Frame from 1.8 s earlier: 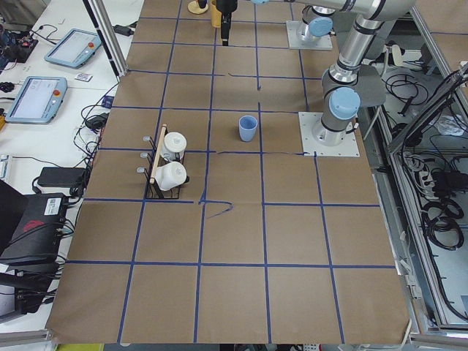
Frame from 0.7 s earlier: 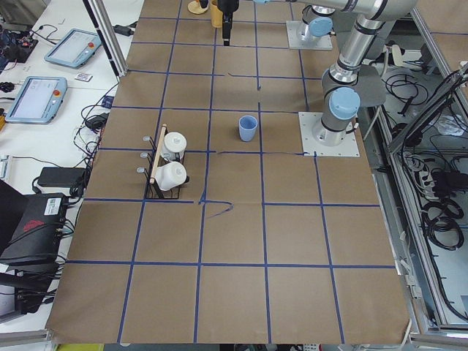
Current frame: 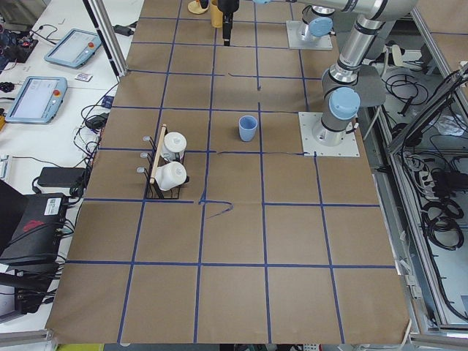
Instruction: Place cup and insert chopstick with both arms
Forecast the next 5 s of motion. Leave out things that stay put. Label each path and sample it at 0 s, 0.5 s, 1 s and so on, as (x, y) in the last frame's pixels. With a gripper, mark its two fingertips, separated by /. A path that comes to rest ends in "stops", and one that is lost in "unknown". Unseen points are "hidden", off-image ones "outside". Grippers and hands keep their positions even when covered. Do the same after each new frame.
light blue cup: (248, 128) (248, 128) (248, 128) (248, 128) (248, 128) (245, 123) (230, 100) (214, 77) (204, 66) (196, 62) (192, 64)
right gripper: (227, 45)/(227, 42) (232, 65)/(232, 61) (238, 85)/(237, 80) (242, 99)/(242, 93) (247, 112)/(246, 107) (248, 118)/(247, 113) (231, 94)/(231, 89) (215, 69)/(215, 66) (204, 58)/(204, 55) (197, 54)/(197, 51) (194, 55)/(194, 51)

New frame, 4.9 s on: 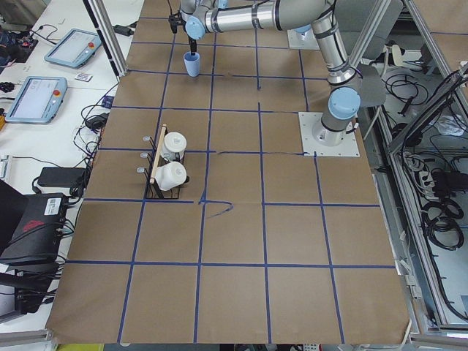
pink chopstick: hidden hidden hidden hidden hidden (188, 27) (192, 38) (196, 49) (198, 54) stops
left gripper: outside outside outside outside outside (194, 11)/(194, 10) (198, 22)/(197, 20) (202, 34)/(201, 32) (198, 35)/(198, 31) outside outside
right gripper: (193, 56)/(193, 52) (205, 50)/(205, 46) (217, 44)/(217, 40) (224, 43)/(224, 39) (226, 47)/(226, 44) (227, 52)/(227, 48) stops

